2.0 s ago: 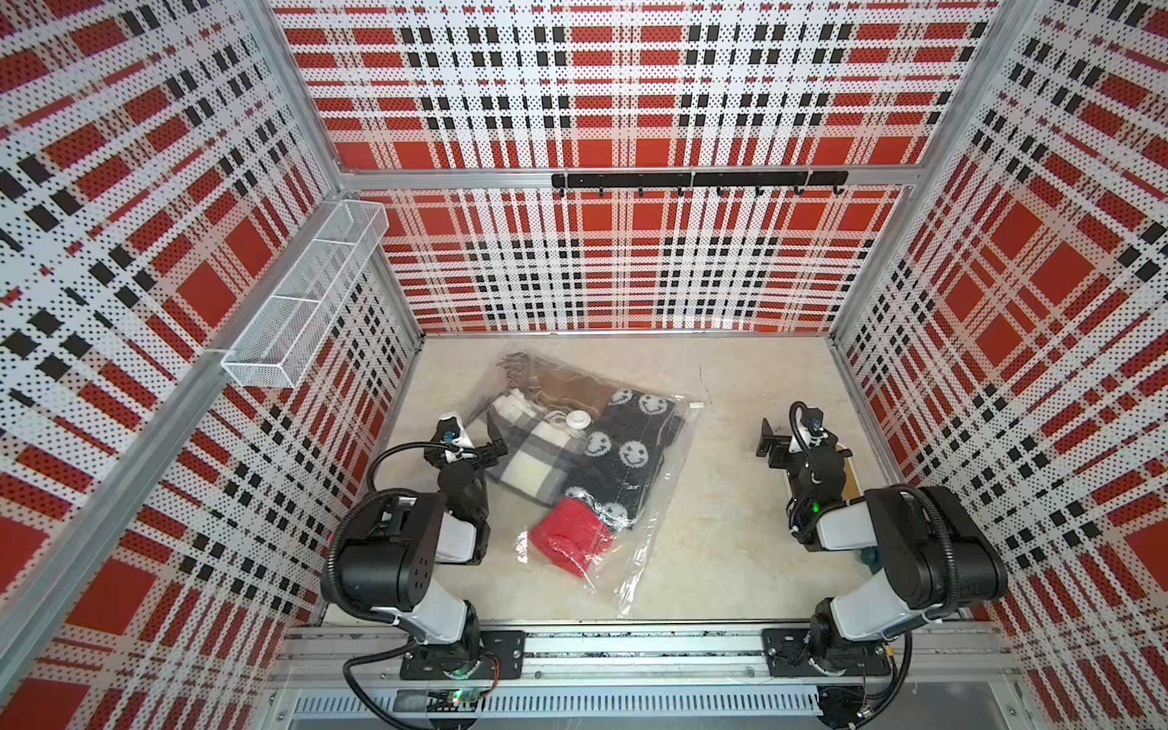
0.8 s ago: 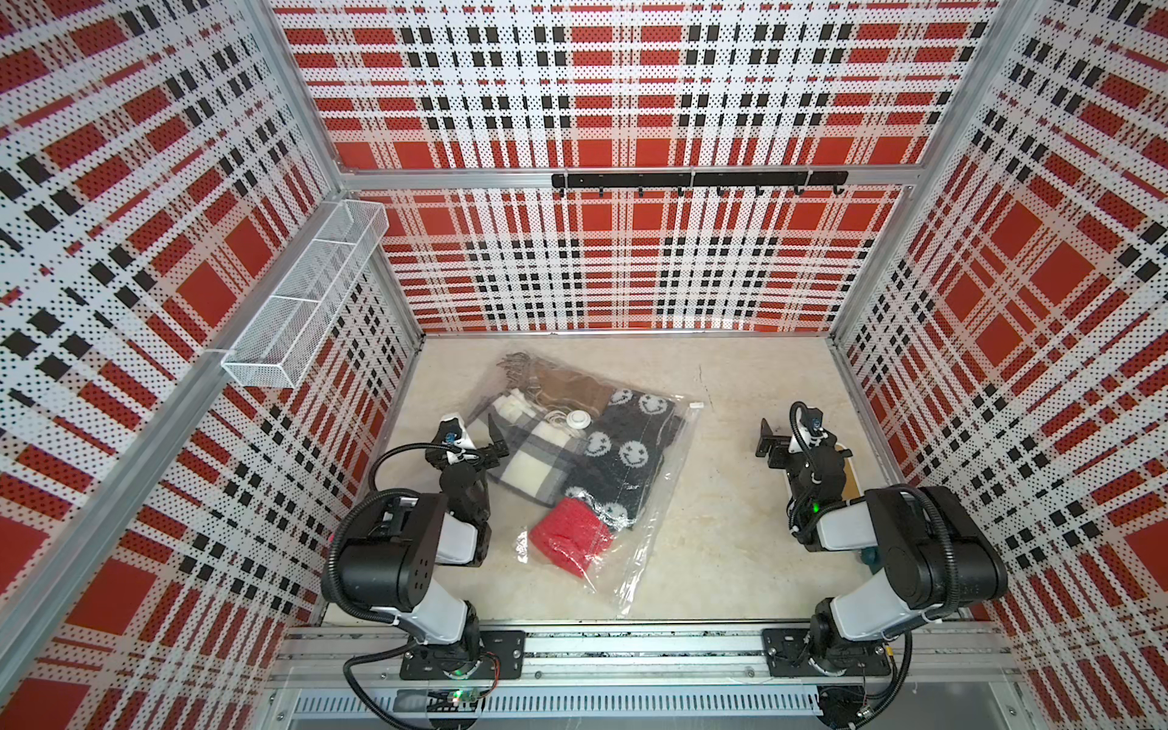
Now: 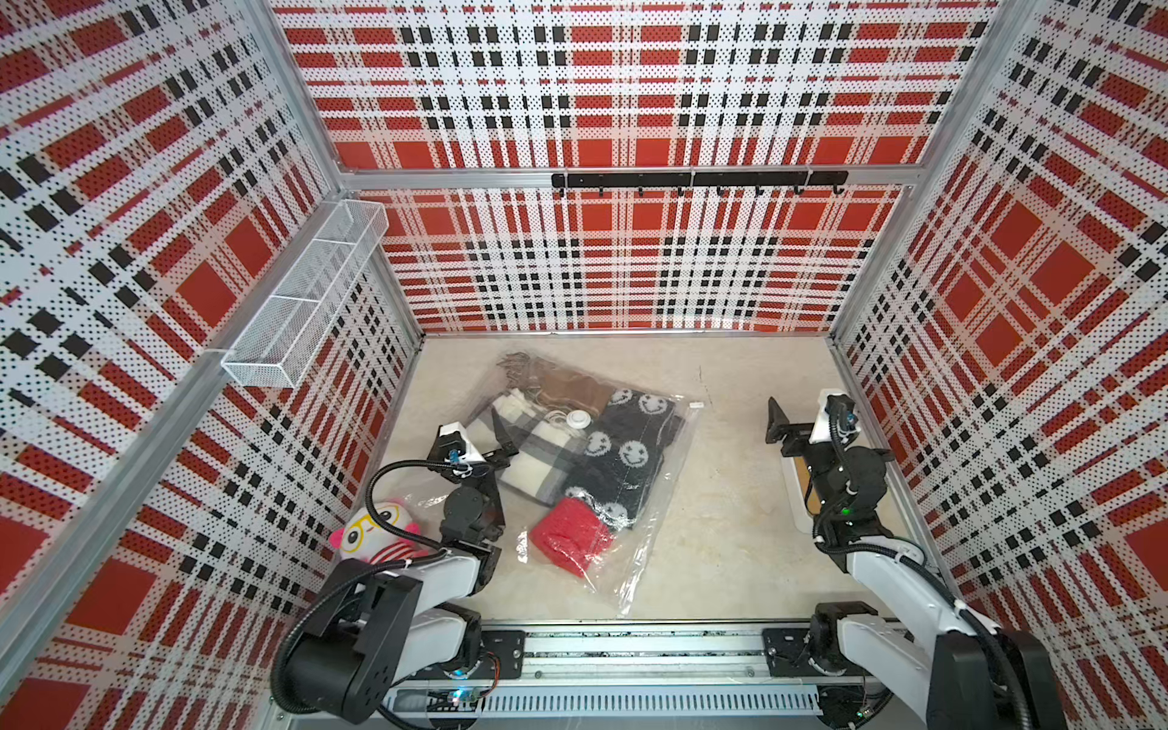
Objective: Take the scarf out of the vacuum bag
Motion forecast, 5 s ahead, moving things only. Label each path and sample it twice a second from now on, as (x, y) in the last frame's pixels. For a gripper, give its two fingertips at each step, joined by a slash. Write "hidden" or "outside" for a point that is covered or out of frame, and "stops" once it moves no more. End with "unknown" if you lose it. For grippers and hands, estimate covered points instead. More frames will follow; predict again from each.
robot's left gripper: (442, 427)/(493, 412) (459, 421)/(501, 416) (539, 411)/(580, 420) (612, 442)/(657, 464) (636, 470)/(676, 491) (652, 475)/(687, 494) (659, 468)/(660, 469) (664, 440)/(665, 441) (666, 431)/(668, 432) (664, 445)/(665, 446) (660, 453)/(661, 454)
robot's right gripper: (772, 400)/(821, 397) (791, 403)/(828, 410) (744, 424)/(771, 429) (729, 428)/(755, 435) (727, 432)/(753, 441) (719, 436)/(747, 446) (695, 448)/(723, 456) (669, 427)/(692, 435) (651, 415)/(671, 425) stops

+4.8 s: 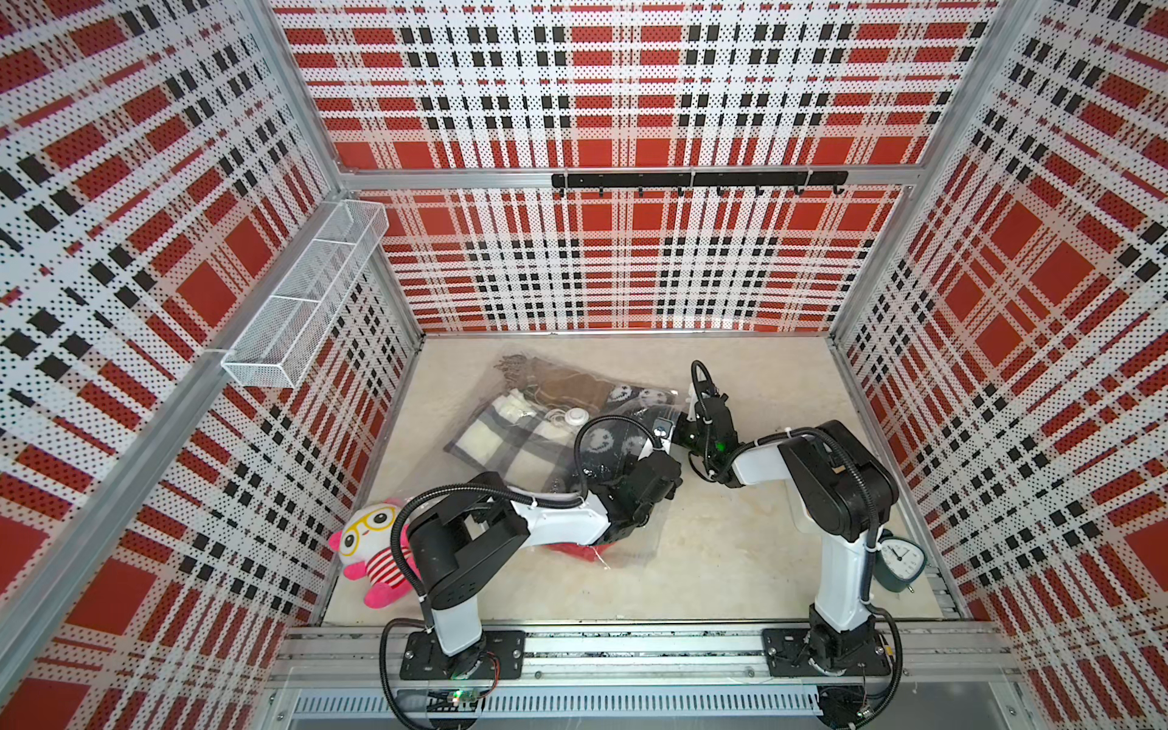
black scarf with white smiley faces: (624, 449) (624, 449) (627, 451) (630, 454) (633, 456) (636, 460) (638, 462) (640, 464) (640, 465) (645, 473) (648, 462)
robot's right gripper: (650, 411)/(676, 422) (664, 413)/(668, 415) (674, 430)/(677, 430) (672, 419)/(699, 422) (674, 422)/(696, 423) (679, 431)/(682, 431) (683, 447)/(692, 449) (680, 425)/(707, 429) (675, 439)/(687, 440) (692, 458)/(695, 459) (684, 429)/(690, 430)

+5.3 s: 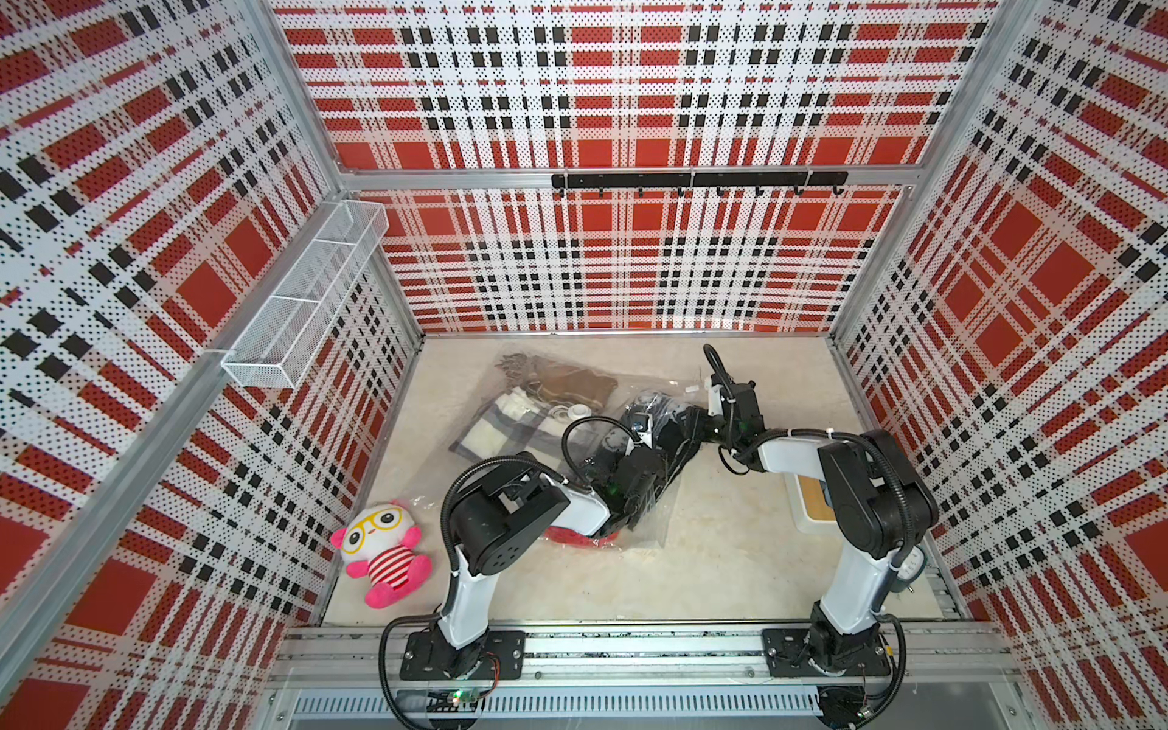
black scarf with white smiley faces: (650, 447) (651, 448) (658, 455) (665, 458) (668, 456) (674, 458) (689, 457) (702, 453) stops
robot's right gripper: (677, 417)/(696, 420) (686, 428)/(689, 429) (693, 444)/(696, 445) (694, 442)/(727, 450) (681, 430)/(705, 435) (695, 444)/(698, 444) (720, 454)/(723, 455) (755, 440)/(758, 442) (770, 404)/(809, 427) (750, 412)/(782, 433) (741, 435)/(758, 460)

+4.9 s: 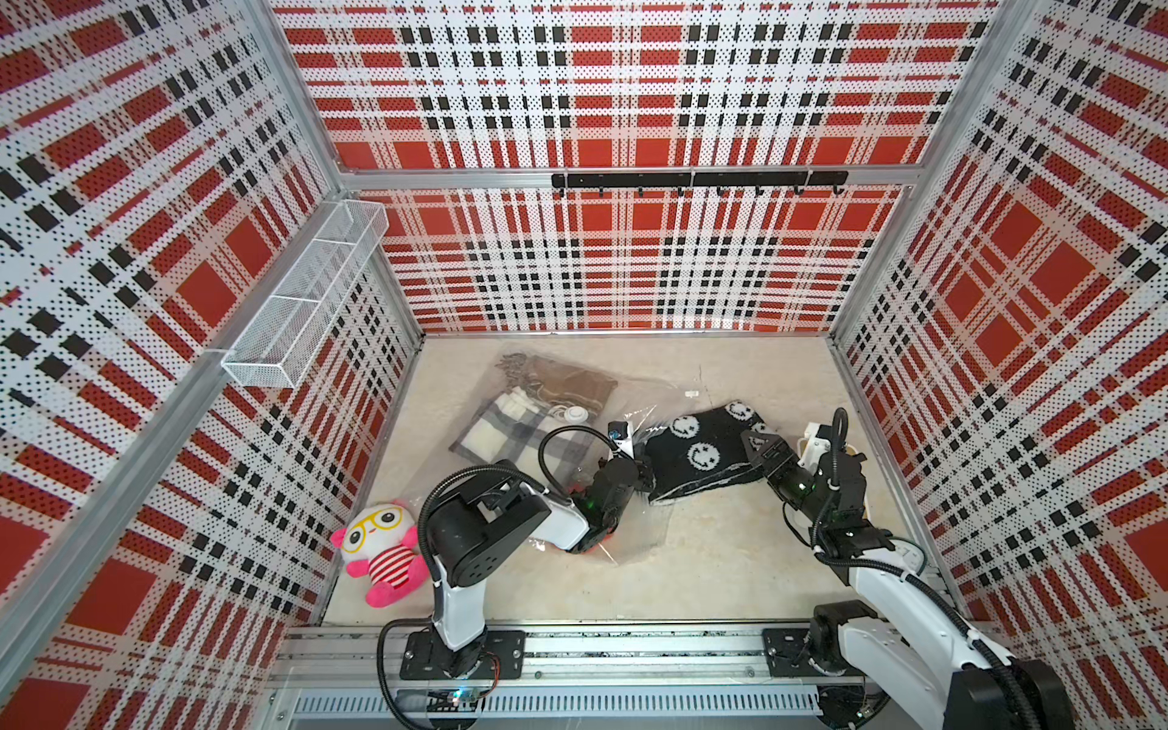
black scarf with white smiley faces: (708, 449) (708, 449) (706, 448) (704, 445) (703, 440) (711, 428) (719, 414) (728, 411) (745, 405) (756, 403) (768, 400)
robot's left gripper: (642, 446)/(643, 446) (644, 448)/(645, 448) (643, 449)/(644, 449) (644, 449)/(645, 449) (638, 446)/(639, 446) (635, 434)/(636, 434) (637, 425)/(658, 426) (630, 423)/(670, 426) stops
robot's right gripper: (743, 434)/(761, 459) (724, 460)/(738, 494) (712, 455)/(722, 487) (697, 456)/(697, 458) (708, 454)/(710, 457) (731, 424)/(733, 427) (735, 416)/(737, 420) (745, 415)/(748, 419) (763, 409)/(766, 413) (773, 408)/(775, 412) (783, 401)/(785, 405)

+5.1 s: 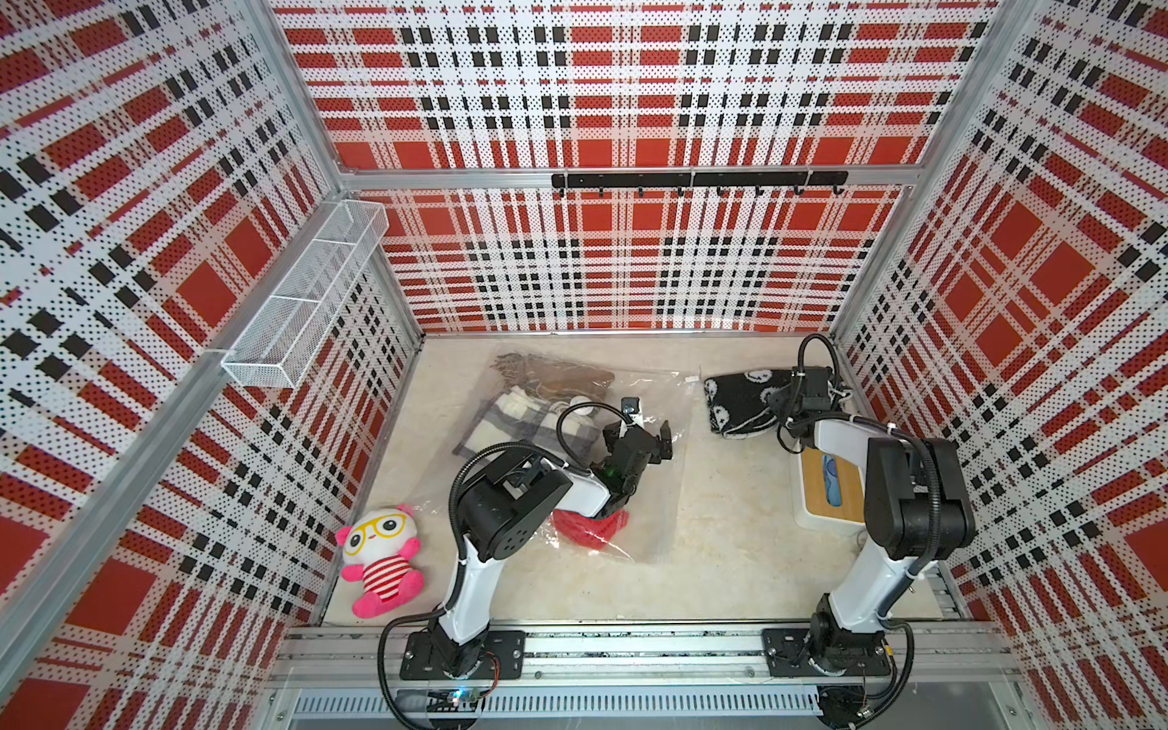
black scarf with white smiley faces: (770, 400) (766, 387) (761, 376) stops
robot's left gripper: (627, 422)/(668, 424) (636, 424)/(678, 429) (638, 428)/(680, 434) (636, 431)/(678, 437) (632, 433)/(675, 440) (641, 446)/(685, 459) (656, 470)/(699, 488) (651, 485)/(680, 497) (653, 489)/(662, 493) (648, 482)/(650, 482) (638, 478)/(640, 478)
robot's right gripper: (783, 401)/(786, 404) (776, 390)/(778, 393) (770, 379)/(772, 383) (762, 371)/(766, 376) (752, 361)/(779, 391) (750, 374)/(781, 398) (727, 429)/(760, 443) (729, 433)/(761, 446) (726, 434)/(758, 446) (691, 446)/(719, 451) (658, 461)/(675, 461)

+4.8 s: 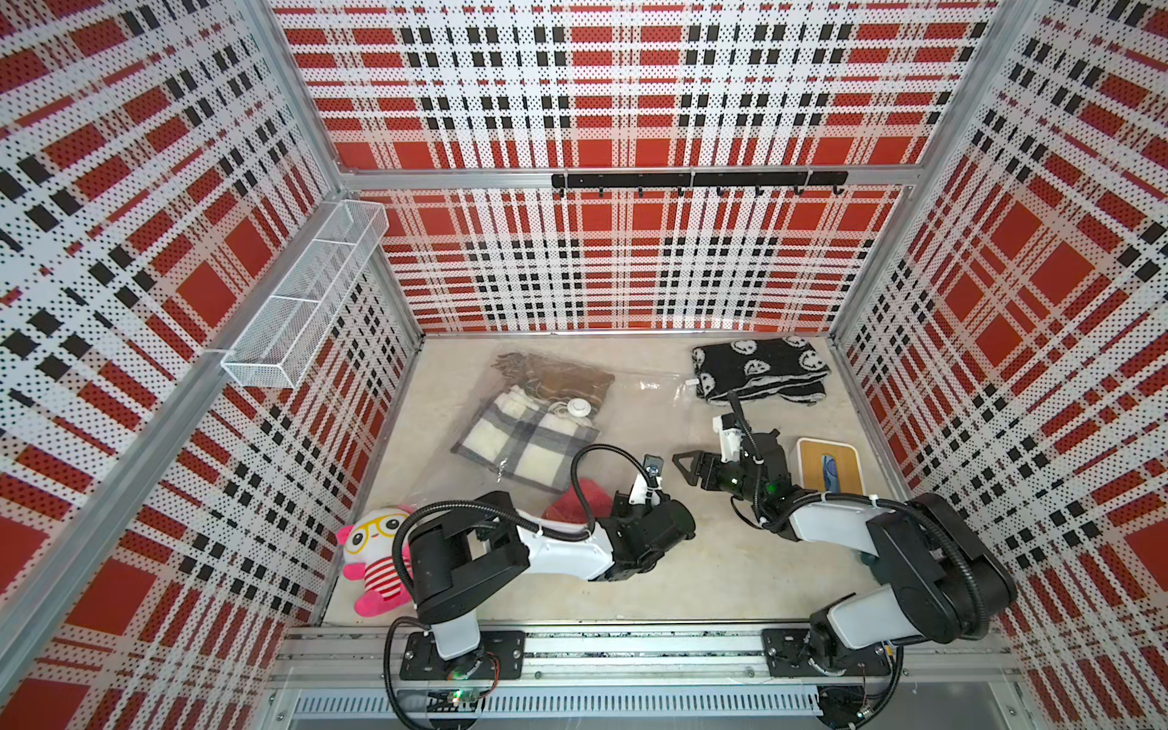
folded red scarf: (582, 511) (577, 510) (574, 510) (572, 513) (573, 515) (575, 516) (578, 516) (579, 516) (581, 515) (592, 500) (610, 474)
robot's left gripper: (641, 479)/(643, 480) (636, 476)/(638, 476) (633, 466)/(635, 466) (610, 478)/(636, 482) (565, 495)/(583, 493) (561, 518)/(572, 516) (564, 524)/(574, 523) (566, 527)/(575, 526) (565, 526)/(576, 525) (564, 525)/(576, 525) (575, 514)/(588, 515)
robot's right gripper: (673, 458)/(694, 461) (644, 464)/(661, 464) (630, 474)/(647, 474) (618, 479)/(635, 478) (621, 489)/(637, 484) (607, 507)/(628, 487) (594, 525)/(609, 503) (593, 534)/(599, 524) (601, 525)/(603, 524) (618, 502)/(619, 501) (635, 471)/(637, 470)

